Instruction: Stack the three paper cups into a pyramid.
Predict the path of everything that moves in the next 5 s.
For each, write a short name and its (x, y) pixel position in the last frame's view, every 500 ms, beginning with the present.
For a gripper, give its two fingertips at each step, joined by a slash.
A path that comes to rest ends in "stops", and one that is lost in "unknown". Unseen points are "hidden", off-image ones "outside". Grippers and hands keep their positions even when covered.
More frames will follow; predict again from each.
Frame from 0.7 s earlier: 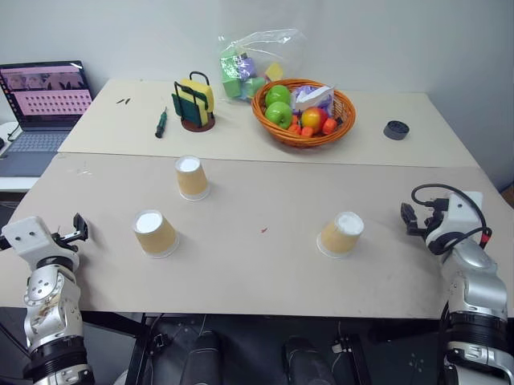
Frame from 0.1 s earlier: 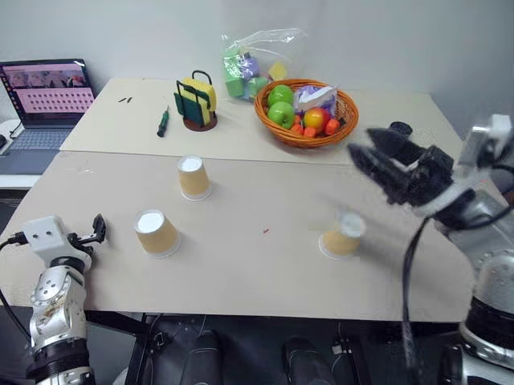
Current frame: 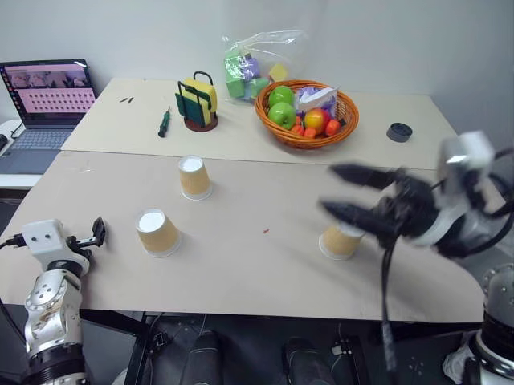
tan paper cup: (158, 233) (158, 232) (158, 231) (169, 229) (219, 225) (268, 221) (271, 221) (272, 221) (272, 221) (273, 222) (279, 222)
tan paper cup: (194, 177) (194, 177) (194, 177) (194, 177) (194, 177) (194, 177) (199, 177) (202, 177) (203, 178) (216, 196) (240, 221)
left gripper: (100, 217)/(35, 226) (131, 223)/(79, 218) (161, 230)/(123, 211) (188, 229)/(162, 207) (237, 229)/(215, 202) (286, 230)/(269, 197) (232, 205)/(196, 190) (211, 184)/(166, 179) (221, 167)/(184, 161) (236, 184)/(213, 174) (265, 223)/(252, 199)
right gripper: (319, 202)/(329, 168) (306, 229)/(316, 193) (292, 255)/(302, 219) (285, 271)/(295, 235) (286, 273)/(297, 234) (288, 274)/(299, 233) (286, 272)/(296, 233) (284, 270)/(293, 232) (283, 269)/(293, 231) (284, 269)/(295, 232) (286, 269)/(297, 232)

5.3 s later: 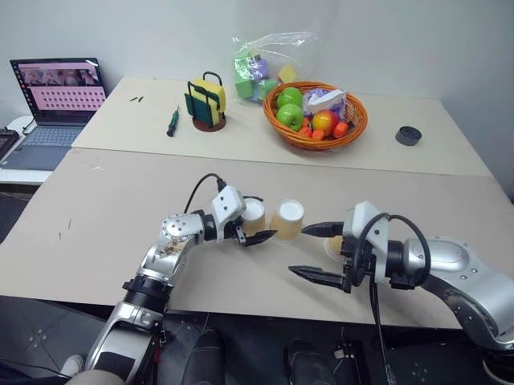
tan paper cup: (346, 237) (347, 239) (338, 241) (342, 233) (342, 233) (343, 233) (339, 231) (332, 214) (314, 176) (279, 168) (275, 177)
left gripper: (278, 231)/(263, 200) (254, 216)/(238, 184) (250, 209)/(234, 176) (253, 209)/(237, 174) (254, 209)/(238, 176) (253, 210)/(237, 176) (253, 208)/(236, 174) (253, 207)/(236, 174) (254, 210)/(237, 177) stops
right gripper: (288, 267)/(300, 231) (369, 194)/(391, 166) (341, 244)/(357, 217) (349, 223)/(369, 200) (354, 217)/(374, 191) (361, 234)/(377, 205) (342, 244)/(357, 216) (331, 222)/(346, 191) (319, 185)/(330, 147) (288, 173)/(294, 132) (293, 166)/(294, 122)

